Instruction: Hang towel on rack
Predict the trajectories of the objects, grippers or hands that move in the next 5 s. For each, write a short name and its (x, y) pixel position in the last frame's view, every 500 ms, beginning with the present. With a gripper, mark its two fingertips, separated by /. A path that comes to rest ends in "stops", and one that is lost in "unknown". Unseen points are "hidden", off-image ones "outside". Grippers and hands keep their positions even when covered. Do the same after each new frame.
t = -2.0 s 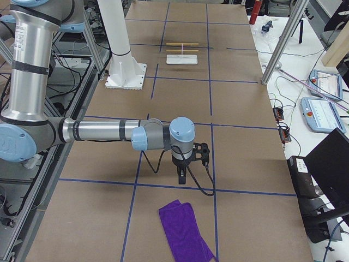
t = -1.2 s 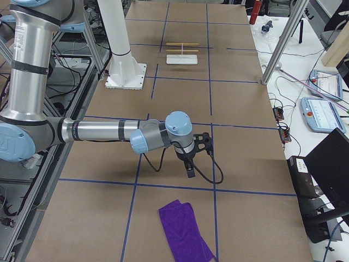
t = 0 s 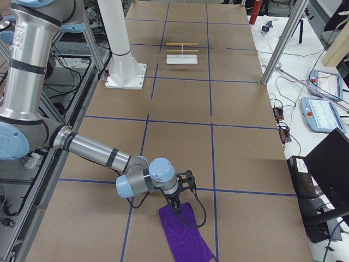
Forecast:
purple towel: (184, 235) (184, 235) (184, 235) (184, 234) (185, 233) (186, 231) (191, 196) (197, 153) (201, 115) (197, 93) (193, 78)
robot's left gripper: outside outside outside outside outside outside outside outside (212, 4)/(206, 6) (206, 21)/(203, 20) (205, 33)/(205, 33)
robot's right gripper: (173, 193)/(178, 211) (166, 198)/(171, 215) (161, 201)/(166, 217) (159, 208)/(163, 219) (161, 213)/(162, 214) (171, 201)/(172, 202) (193, 167)/(193, 168) (201, 125)/(201, 125) (204, 89)/(204, 90) (199, 66)/(199, 66) (190, 56)/(190, 56)

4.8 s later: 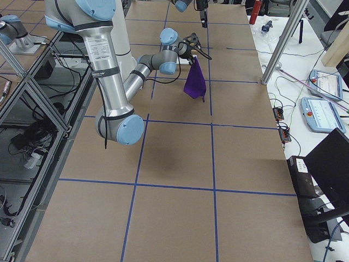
purple towel: (195, 82) (191, 73) (187, 65) (185, 62) (184, 62) (183, 61) (184, 63) (186, 65) (187, 66) (187, 65) (189, 64)
robot's left gripper: (206, 29)/(204, 28) (204, 37)/(206, 37) (197, 48)/(199, 47) (190, 52)/(193, 52) (185, 55)/(187, 55) (186, 55)/(186, 55) (186, 55)/(186, 55) (188, 53)/(188, 53) (188, 50)/(189, 50) (187, 49)/(191, 49) (187, 49)/(194, 48)
robot's right gripper: (194, 60)/(194, 61) (187, 51)/(187, 51) (185, 42)/(185, 43) (185, 40)/(185, 41) (186, 39)/(186, 39) (186, 39)/(187, 40) (186, 40)/(186, 40) (186, 42)/(187, 42) (186, 45)/(187, 46) (189, 44)/(189, 44) (191, 42)/(191, 42)

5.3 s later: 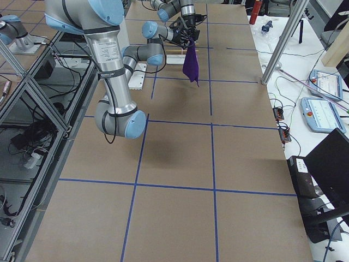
purple towel: (191, 64) (193, 60) (195, 57) (195, 54) (190, 54) (185, 53) stops
robot's left gripper: (190, 49)/(194, 49) (193, 49)/(193, 49) (197, 45)/(198, 44) (195, 39)/(195, 39) (187, 37)/(187, 37) (184, 36)/(184, 36) (187, 35)/(186, 36) (194, 30)/(191, 32) (196, 19)/(192, 23) (195, 8)/(192, 13) outside/(189, 2)
robot's right gripper: (191, 42)/(191, 42) (191, 42)/(191, 42) (188, 46)/(191, 52) (191, 61)/(195, 72) (199, 88)/(204, 98) (204, 110)/(210, 121) (206, 118)/(214, 130) (205, 129)/(212, 142) (195, 160)/(197, 177) (190, 175)/(188, 194) (191, 182)/(188, 202)

